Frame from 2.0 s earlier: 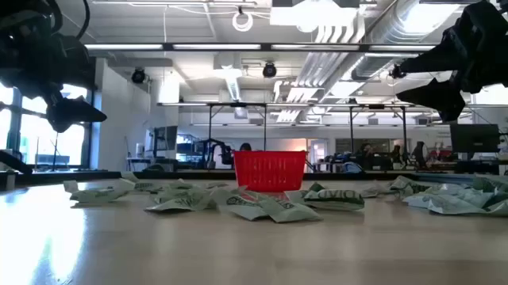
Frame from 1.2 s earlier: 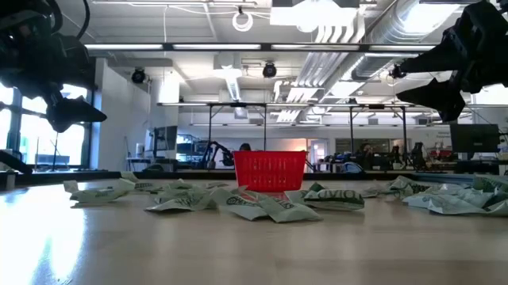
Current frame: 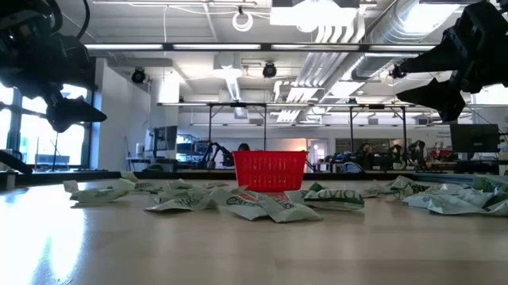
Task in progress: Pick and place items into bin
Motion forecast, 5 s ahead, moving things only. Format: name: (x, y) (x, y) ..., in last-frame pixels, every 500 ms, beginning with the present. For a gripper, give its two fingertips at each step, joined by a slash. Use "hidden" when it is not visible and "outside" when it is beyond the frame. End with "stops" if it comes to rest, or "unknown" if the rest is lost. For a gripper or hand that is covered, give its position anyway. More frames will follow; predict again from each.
white and green packet: (391, 187) (391, 187) (391, 187) (391, 187) (391, 187) (391, 187) (391, 187) (391, 187) (391, 187) (391, 187) (326, 135)
robot's left gripper: (104, 119)/(93, 88) (104, 119)/(93, 88) (107, 117)/(99, 84) (116, 108)/(124, 69) (117, 108)/(128, 70) (115, 107)/(126, 67) (115, 106)/(124, 67) (116, 106)/(123, 67) (114, 107)/(121, 67) (111, 112)/(119, 73) (112, 111)/(120, 72)
robot's right gripper: (401, 72)/(396, 98) (400, 72)/(396, 98) (400, 72)/(396, 98) (391, 76)/(398, 95) (395, 40)/(398, 72) (383, 67)/(389, 104) (396, 142)/(425, 167) (392, 166)/(421, 177) (380, 185)/(414, 196) (385, 189)/(396, 192) (310, 119)/(310, 119)

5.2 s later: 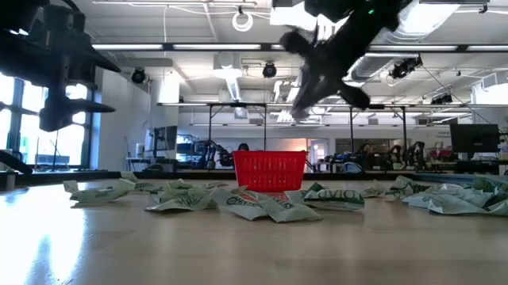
white and green packet: (299, 114) (271, 181) stops
white and green packet: (129, 178) (129, 178) (129, 178) (129, 178) (129, 178) (129, 178) (167, 142) (205, 107) hidden hidden hidden
robot's left gripper: (114, 110)/(122, 72) (116, 117)/(125, 82) (123, 104)/(131, 95) (119, 140)/(118, 147) (137, 145)/(130, 147) (131, 172)/(120, 178) (135, 181)/(133, 183) (181, 130)/(181, 130) (264, 118)/(264, 117) (179, 131)/(172, 125) (159, 173)/(146, 175)
robot's right gripper: (292, 114)/(292, 114) (262, 132)/(280, 135) (297, 129)/(309, 124) (317, 117)/(313, 115) (371, 125)/(371, 123) (402, 151)/(403, 146) (395, 148)/(398, 145) (389, 146)/(394, 142) (376, 144)/(386, 142) (373, 144)/(374, 142) (365, 147)/(361, 143)

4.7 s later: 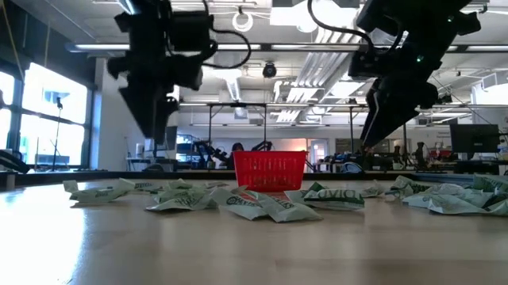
white and green packet: (145, 187) (145, 187) (211, 135) (250, 104) hidden hidden hidden hidden hidden hidden hidden
white and green packet: (447, 189) (447, 189) (447, 189) (447, 189) (447, 189) (444, 189) (439, 188) (335, 132) hidden hidden hidden
robot's left gripper: (156, 146)/(145, 141) (146, 184)/(134, 188) (173, 159)/(172, 159) (259, 134)/(259, 133) (238, 126)/(240, 125) (209, 133)/(209, 133) (197, 136)/(197, 136) (194, 107)/(196, 105) (146, 105)/(148, 102) (139, 111)/(140, 111) (140, 115)/(141, 114)
robot's right gripper: (365, 146)/(361, 142) (365, 147)/(361, 143) (367, 149)/(366, 144) (388, 156)/(388, 155) (463, 174)/(435, 173) (452, 199)/(432, 194) (447, 209)/(444, 208) (324, 126)/(324, 126) (265, 144)/(267, 146) (368, 143)/(354, 145) (421, 174)/(398, 173)

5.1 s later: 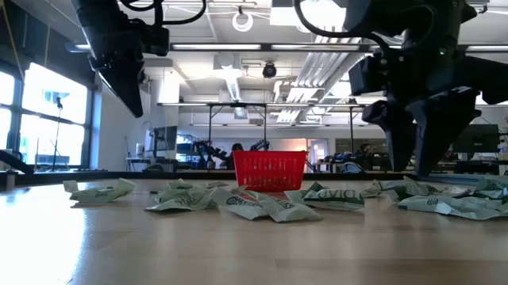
white and green packet: (418, 188) (419, 185) (421, 182) (340, 139) hidden hidden hidden hidden hidden hidden hidden
white and green packet: (80, 188) (80, 188) (80, 188) (80, 188) (80, 188) (80, 188) (81, 189) (83, 189) (86, 190) (98, 187) (180, 133)
robot's left gripper: (140, 115)/(141, 114) (140, 115)/(141, 114) (140, 115)/(141, 114) (141, 115)/(142, 114) (138, 115)/(139, 114) (138, 116)/(139, 114) (107, 142)/(102, 143) (82, 159)/(66, 156) (92, 182)/(77, 184) (95, 194)/(89, 197) (167, 147)/(167, 147)
robot's right gripper: (420, 174)/(399, 173) (433, 194)/(408, 191) (431, 193)/(420, 193) (336, 135)/(336, 135) (270, 143)/(273, 147) (354, 141)/(339, 143) (379, 168)/(355, 164) (369, 168)/(351, 162) (390, 190)/(374, 180) (388, 189)/(375, 180) (370, 147)/(371, 141)

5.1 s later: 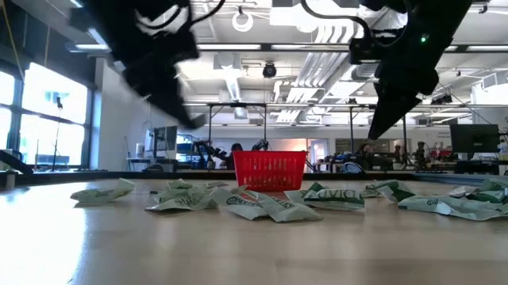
white and green packet: (375, 191) (375, 191) (375, 191) (364, 179) (354, 166) hidden hidden hidden hidden hidden hidden
white and green packet: (103, 193) (103, 193) (103, 193) (103, 193) (103, 193) (103, 193) (103, 193) (163, 157) (208, 129) hidden hidden
robot's left gripper: (200, 124)/(200, 124) (262, 131)/(263, 128) (195, 119)/(197, 113) (145, 123)/(148, 117) (111, 143)/(108, 137) (99, 158)/(87, 140) (107, 202)/(96, 201) (140, 190)/(140, 190) (240, 128)/(240, 127) (239, 123)/(241, 116) (190, 123)/(190, 118)
robot's right gripper: (372, 138)/(375, 133) (385, 143)/(380, 137) (381, 183)/(359, 177) (379, 197)/(371, 195) (315, 122)/(314, 122) (287, 135)/(291, 140) (308, 139)/(306, 138) (312, 118)/(311, 117) (365, 119)/(363, 120) (459, 135)/(417, 142) (477, 179)/(427, 181)

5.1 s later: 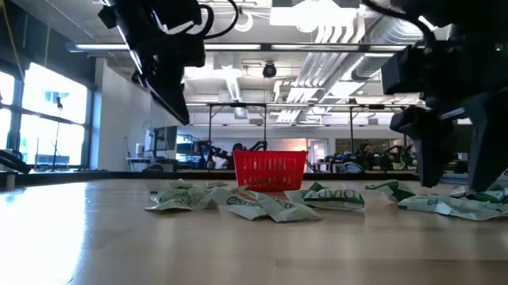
white and green packet: (463, 192) (455, 192) (388, 158) (300, 107) hidden hidden hidden hidden hidden hidden hidden
white and green packet: (213, 187) (213, 187) (213, 187) (213, 187) (213, 187) (215, 186) (237, 139) hidden hidden hidden hidden
robot's left gripper: (186, 123)/(186, 118) (181, 121)/(180, 118) (169, 125)/(168, 122) (162, 134)/(162, 129) (192, 160)/(195, 158) (206, 189)/(207, 194) (210, 153)/(210, 154) (250, 143)/(252, 143) (195, 112)/(197, 111) (189, 112)/(191, 112) (188, 113)/(191, 112)
robot's right gripper: (473, 189)/(429, 189) (463, 207)/(439, 203) (387, 164)/(387, 164) (271, 130)/(274, 132) (305, 126)/(311, 123) (336, 143)/(342, 139) (337, 113)/(346, 109) (369, 111)/(364, 110) outside/(455, 161) outside/(471, 181) outside/(468, 209)

